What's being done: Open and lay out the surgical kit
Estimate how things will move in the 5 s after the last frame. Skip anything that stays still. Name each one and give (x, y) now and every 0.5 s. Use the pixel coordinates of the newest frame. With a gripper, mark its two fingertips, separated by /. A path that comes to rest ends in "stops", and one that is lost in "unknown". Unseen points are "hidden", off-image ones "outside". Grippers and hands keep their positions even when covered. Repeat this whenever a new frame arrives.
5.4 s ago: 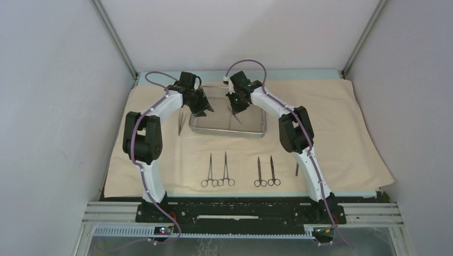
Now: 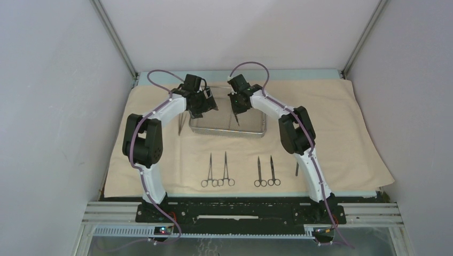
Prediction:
robot's left gripper: (203, 116)/(217, 109) (203, 116)/(217, 109) (204, 115)/(217, 109) (204, 115)/(218, 109) (204, 115)/(218, 109) (204, 115)/(218, 109) (206, 116)/(219, 109) (208, 116)/(221, 109) (210, 117)/(223, 110) (210, 118)/(223, 111) (210, 122)/(223, 114)
robot's right gripper: (235, 114)/(235, 114) (234, 115)/(237, 114) (233, 114)/(234, 114) (237, 117)/(237, 117) (236, 118)/(242, 116) (238, 121)/(238, 121) (238, 122)/(238, 122) (237, 124)/(237, 124) (235, 129)/(240, 127) (236, 130)/(240, 129) (238, 130)/(238, 130)

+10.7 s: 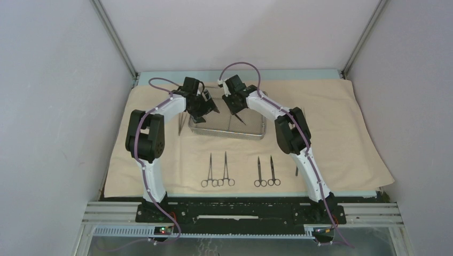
robot's left gripper: (206, 121)/(218, 112) (206, 118)/(219, 109) (210, 115)/(222, 106) (220, 112)/(231, 104) (226, 113)/(235, 107) (226, 114)/(235, 108) (227, 113)/(235, 106) stops

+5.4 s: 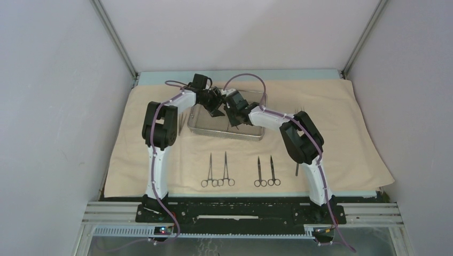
robot's right gripper: (232, 123)/(235, 122) (232, 122)/(232, 122) (230, 121)/(230, 121) (227, 121)/(227, 121) (228, 121)/(229, 121) (230, 115)/(232, 116) (225, 116)/(229, 118) stops

